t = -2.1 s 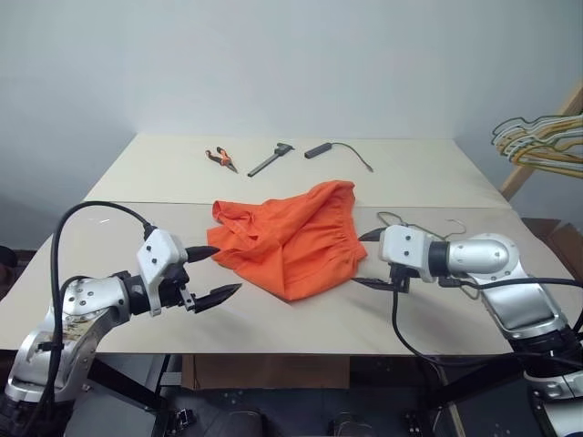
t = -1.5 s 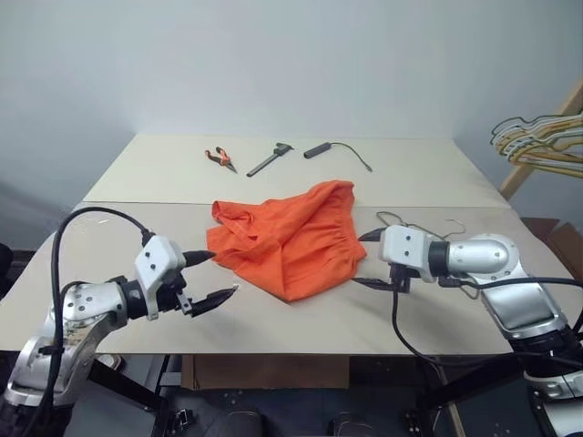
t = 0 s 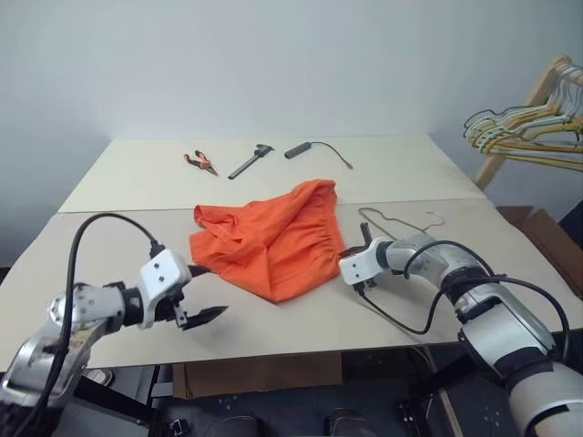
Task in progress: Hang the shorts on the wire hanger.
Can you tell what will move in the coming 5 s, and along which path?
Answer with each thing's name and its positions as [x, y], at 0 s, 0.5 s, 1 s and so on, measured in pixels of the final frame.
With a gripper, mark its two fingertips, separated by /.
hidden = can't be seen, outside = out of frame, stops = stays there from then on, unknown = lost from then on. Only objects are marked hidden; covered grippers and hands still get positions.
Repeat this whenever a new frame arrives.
orange shorts: [274, 240] [271, 241] [268, 242] [269, 245] [276, 258] [278, 223] [249, 143] [231, 172] [252, 264] [253, 270] [253, 270]
green wire hanger: [413, 239] [410, 239] [406, 238] [407, 238] [412, 239] [417, 241] [406, 237] [401, 235] [409, 240] stops
left gripper: [212, 269]/[229, 307] [231, 234]/[249, 264] [241, 245]/[257, 267] [233, 265]/[234, 269] [207, 290]/[208, 293] [191, 215]/[193, 218] [153, 92]/[155, 97] [132, 181]/[135, 185] [185, 332]/[187, 342] [176, 335]/[183, 370] [168, 277]/[179, 329]
right gripper: [338, 253]/[340, 257] [335, 254]/[337, 258] [332, 255]/[334, 259] [335, 257]/[336, 260] [349, 273]/[350, 277] [357, 222]/[357, 226] [344, 123]/[344, 127] [342, 179]/[342, 183] [341, 272]/[344, 280] [360, 278]/[365, 299] [403, 221]/[384, 248]

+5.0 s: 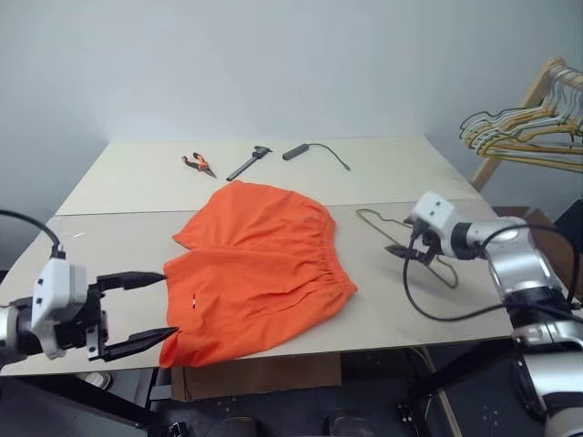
green wire hanger: [410, 239] [402, 236] [402, 236] [401, 239] [386, 201] [320, 153] [287, 154] [267, 150] [231, 133] [204, 120] [203, 124]
left gripper: [168, 277]/[179, 329] [224, 273]/[229, 329] [230, 277]/[235, 330] [232, 275]/[238, 328] [226, 212]/[254, 239] [247, 162]/[275, 155] [253, 151]/[270, 145] [251, 143]/[255, 145] [213, 128]/[218, 130] [169, 115]/[174, 118] [165, 118]/[169, 122]
right gripper: [403, 221]/[384, 248] [410, 227]/[394, 257] [404, 253]/[394, 267] [408, 259]/[405, 263] [397, 229]/[395, 233] [333, 208]/[331, 211] [310, 214]/[308, 217] [308, 217]/[304, 228] [314, 216]/[305, 246] [300, 227]/[299, 255] [278, 234]/[279, 255]

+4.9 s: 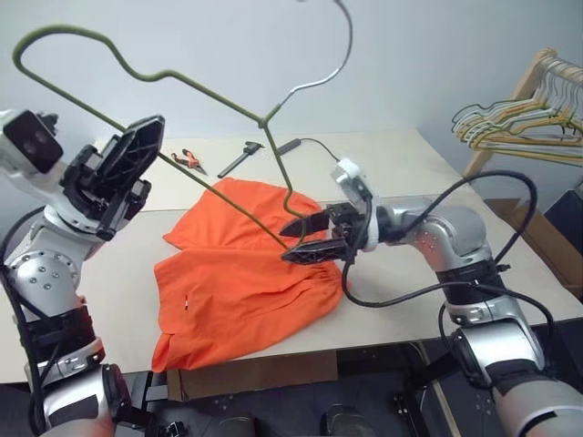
orange shorts: [246, 271] [246, 271] [245, 272] [250, 270] [245, 272] [245, 272] [246, 271] [245, 271] [244, 269] [252, 260] [266, 242]
green wire hanger: [200, 120] [216, 138] [227, 131] [317, 173] [379, 249] [390, 265] [380, 262] [363, 255] [338, 243] [331, 220] [330, 189]
left gripper: [160, 116]/[165, 119] [182, 127]/[185, 131] [211, 159]/[216, 174] [214, 226]/[225, 258] [233, 255]/[243, 294] [239, 259]/[249, 299] [239, 263]/[249, 303] [241, 266]/[251, 306] [245, 265]/[256, 306] [247, 261]/[258, 301] [251, 251]/[262, 292]
right gripper: [279, 233]/[281, 258] [275, 238]/[274, 246] [273, 233]/[272, 237] [337, 245]/[336, 249] [390, 291]/[389, 295] [403, 305]/[402, 309] [395, 306]/[395, 309] [382, 300]/[381, 304] [360, 285]/[359, 289] [351, 262]/[350, 266] [351, 238]/[350, 240]

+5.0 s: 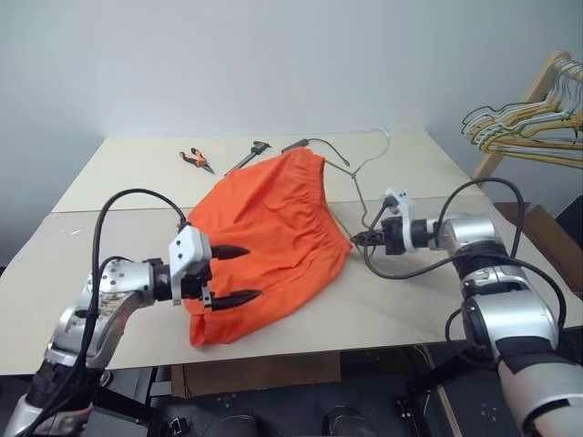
orange shorts: [266, 242] [252, 253] [240, 259] [239, 269] [239, 269] [237, 267] [235, 267] [237, 268] [246, 268] [256, 268] [265, 266]
green wire hanger: [330, 189] [305, 197] [281, 201] [275, 204] [276, 206] [269, 200] [264, 192] [261, 194] [259, 198] [255, 205] [260, 209]
left gripper: [251, 251]/[262, 292] [228, 157]/[243, 199] [238, 169]/[237, 208] [242, 187]/[241, 212] [243, 204]/[246, 209] [234, 200]/[237, 205] [227, 193]/[229, 198] [223, 195]/[226, 200] [220, 199]/[223, 204] [214, 205]/[217, 210] [219, 205]/[222, 210]
right gripper: [351, 238]/[350, 240] [346, 234]/[344, 237] [332, 231]/[331, 235] [328, 231]/[326, 235] [330, 231]/[328, 235] [358, 222]/[343, 243] [363, 232]/[342, 247] [323, 243]/[307, 255] [330, 239]/[322, 247] [339, 236]/[337, 239] [342, 223]/[340, 227]

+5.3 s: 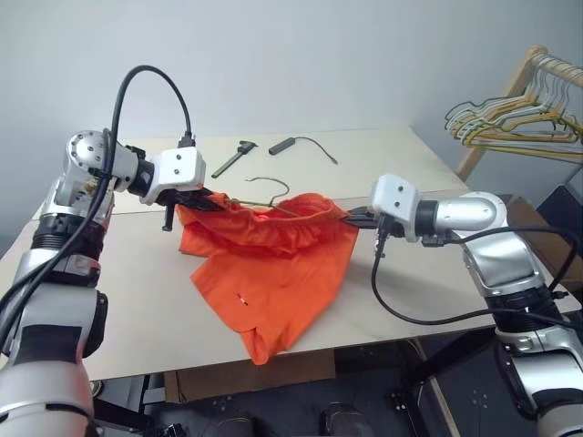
orange shorts: [270, 265] [270, 268] [271, 269] [272, 269] [272, 266] [300, 248] [372, 240] [445, 232] [482, 231] [496, 234] [506, 236]
green wire hanger: [263, 211] [268, 213] [270, 216] [271, 213] [272, 208] [325, 188] hidden hidden hidden hidden hidden
left gripper: [222, 205]/[225, 210] [227, 208]/[230, 213] [229, 211]/[232, 217] [230, 210]/[233, 216] [227, 187]/[236, 220] [192, 127]/[211, 170] [204, 133]/[221, 175] [216, 139]/[230, 180] [223, 143]/[238, 183] [228, 146]/[243, 184] [232, 147]/[245, 188]
right gripper: [344, 215]/[343, 219] [324, 213]/[324, 231] [316, 214]/[312, 239] [318, 229]/[313, 233] [318, 229]/[314, 233] [361, 223]/[358, 227] [444, 207]/[441, 211] [527, 191]/[524, 196] outside outside outside

